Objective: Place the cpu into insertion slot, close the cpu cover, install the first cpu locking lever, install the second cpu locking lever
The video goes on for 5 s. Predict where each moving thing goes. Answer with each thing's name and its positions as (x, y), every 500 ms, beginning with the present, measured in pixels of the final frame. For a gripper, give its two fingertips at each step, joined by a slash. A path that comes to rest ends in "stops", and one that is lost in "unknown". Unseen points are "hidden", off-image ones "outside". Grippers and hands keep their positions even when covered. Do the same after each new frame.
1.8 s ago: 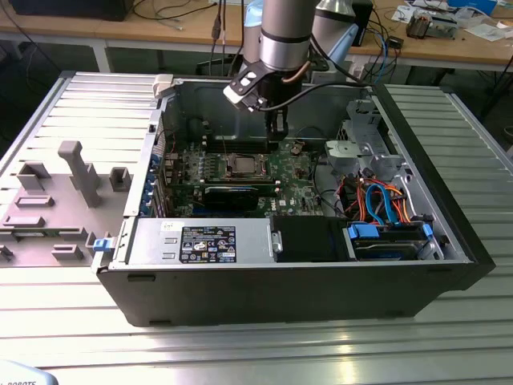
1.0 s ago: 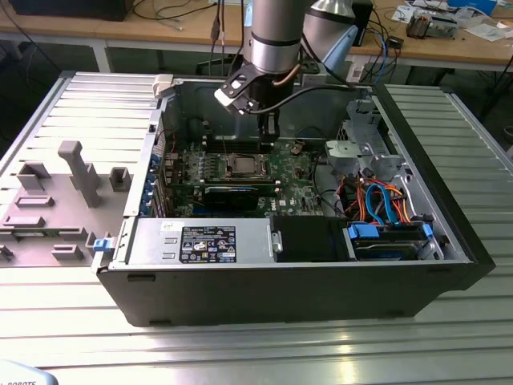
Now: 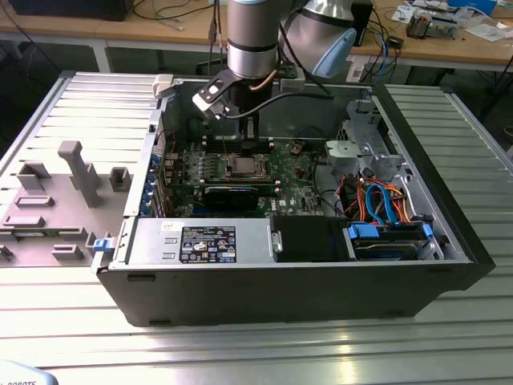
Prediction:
first metal CPU locking lever: (258, 163) (255, 163) (252, 163) (249, 164) (248, 165) (248, 166) (248, 166) (247, 167) stops
gripper: (246, 156)/(246, 156) (241, 160)/(241, 160) (236, 161)/(236, 161) (234, 163)/(234, 163) (233, 166)/(233, 166) (233, 167)/(233, 167) (233, 165)/(233, 165) (235, 164)/(235, 164) (242, 164)/(242, 164) (246, 164)/(246, 164) (246, 164)/(246, 164)

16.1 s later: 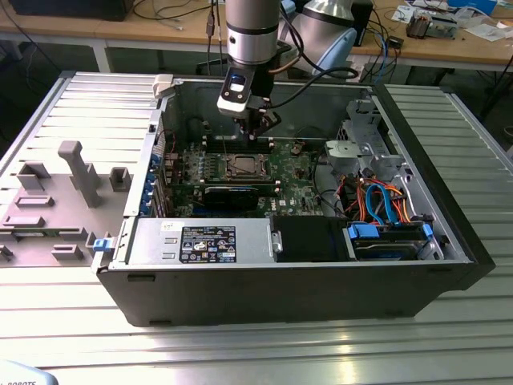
gripper: (250, 147)/(250, 147) (250, 147)/(249, 147) (250, 147)/(250, 147) (249, 147)/(249, 147) (247, 147)/(247, 147) (247, 147)/(247, 146) (247, 146)/(247, 146) (247, 145)/(247, 145) (247, 145)/(246, 145) (241, 145)/(241, 145) (239, 145)/(239, 145)

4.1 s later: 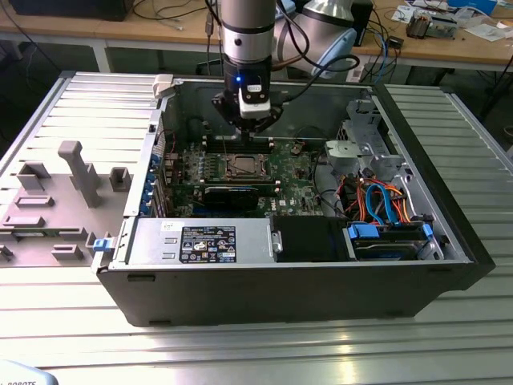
gripper: (247, 145)/(246, 145) (240, 145)/(239, 145) (239, 145)/(239, 145) (237, 145)/(236, 145) (232, 145)/(232, 145) stops

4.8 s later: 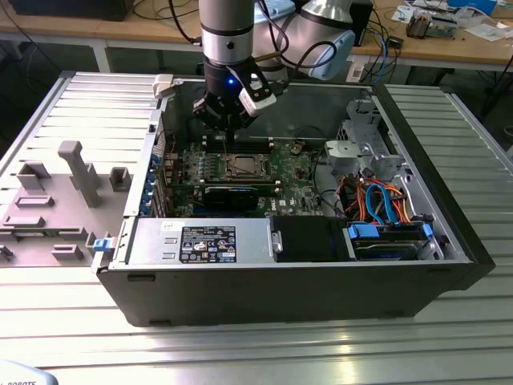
gripper: (230, 145)/(230, 145) (230, 145)/(229, 145) (216, 144)/(216, 144) (216, 144)/(216, 144) (216, 144)/(215, 144) (216, 142)/(216, 142) (216, 141)/(216, 141) (216, 139)/(216, 139) (217, 139)/(216, 139) stops

